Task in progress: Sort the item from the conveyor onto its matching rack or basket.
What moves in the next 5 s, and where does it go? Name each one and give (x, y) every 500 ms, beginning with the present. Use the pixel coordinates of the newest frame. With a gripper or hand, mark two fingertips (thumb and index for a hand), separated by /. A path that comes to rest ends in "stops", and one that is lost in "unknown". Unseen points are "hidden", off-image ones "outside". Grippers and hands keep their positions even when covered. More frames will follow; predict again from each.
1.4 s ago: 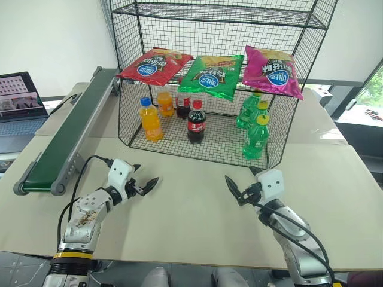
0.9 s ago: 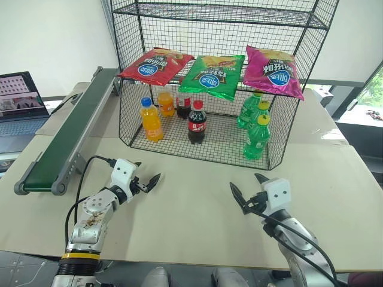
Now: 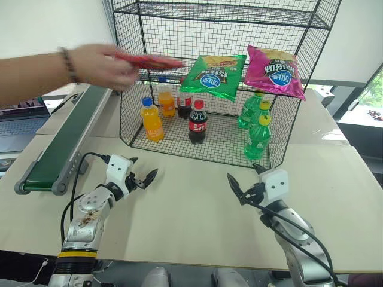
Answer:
red chip bag: (145, 61) (104, 68) (96, 82) (84, 95) (77, 110) (64, 128) (52, 148) (40, 169) (48, 151) (99, 65) (148, 54)
left gripper: (138, 157)/(158, 169) (131, 157)/(152, 168) (123, 158)/(144, 167) (76, 172)/(84, 177) (31, 178)/(39, 195) (23, 174)/(33, 194) (20, 178)/(28, 192) (15, 184)/(20, 192) (27, 154)/(30, 159) (94, 54)/(96, 60) (145, 42)/(147, 48)
right gripper: (227, 173)/(252, 164) (226, 172)/(250, 163) (225, 173)/(249, 162) (204, 174)/(219, 150) (185, 185)/(189, 150) (182, 186)/(184, 149) (181, 185)/(183, 147) (179, 184)/(181, 144) (185, 165)/(193, 129) (206, 111)/(234, 85) (216, 94)/(252, 66)
human hand: (124, 53)/(134, 65) (75, 56)/(86, 69) (78, 83)/(79, 91) outside outside outside outside outside outside outside outside

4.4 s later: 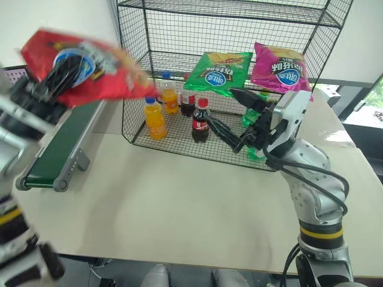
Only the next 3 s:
red chip bag: (87, 68) (147, 53) (155, 56) (163, 60) stops
left gripper: (81, 57)/(84, 63) (143, 41)/(145, 47) (151, 47)/(154, 53) (158, 53)/(162, 60) (157, 70)/(165, 79) (142, 110)/(157, 118) (128, 150)/(150, 157)
right gripper: (203, 115)/(230, 89) (215, 95)/(251, 66) (216, 91)/(253, 66) (216, 88)/(254, 65) (219, 100)/(255, 80) (225, 134)/(256, 120) (231, 168)/(257, 160)

